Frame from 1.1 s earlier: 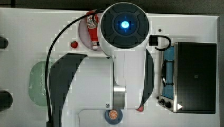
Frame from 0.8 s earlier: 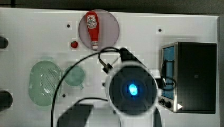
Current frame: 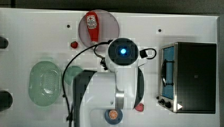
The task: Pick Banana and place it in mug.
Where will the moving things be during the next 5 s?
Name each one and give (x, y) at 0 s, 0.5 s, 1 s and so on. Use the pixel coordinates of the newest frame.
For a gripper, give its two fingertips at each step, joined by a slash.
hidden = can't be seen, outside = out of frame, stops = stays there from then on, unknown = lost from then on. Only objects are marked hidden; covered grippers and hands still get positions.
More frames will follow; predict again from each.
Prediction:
peeled yellow toy banana: hidden hidden hidden hidden hidden hidden (121, 57) (90, 67) (73, 76) (70, 74) hidden
gripper: (127, 74)/(109, 66) (128, 66)/(112, 67) (124, 74)/(111, 77) (123, 75)/(113, 78) (119, 75)/(114, 77) (126, 66)/(120, 68) (128, 68)/(119, 69) (86, 77)/(79, 78) (65, 82)/(58, 81) (71, 80)/(63, 77) (79, 83)/(65, 78)

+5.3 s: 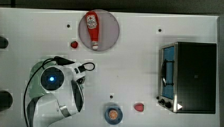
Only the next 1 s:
gripper: (79, 78)/(63, 73) (96, 76)/(78, 66) (152, 80)/(135, 59)

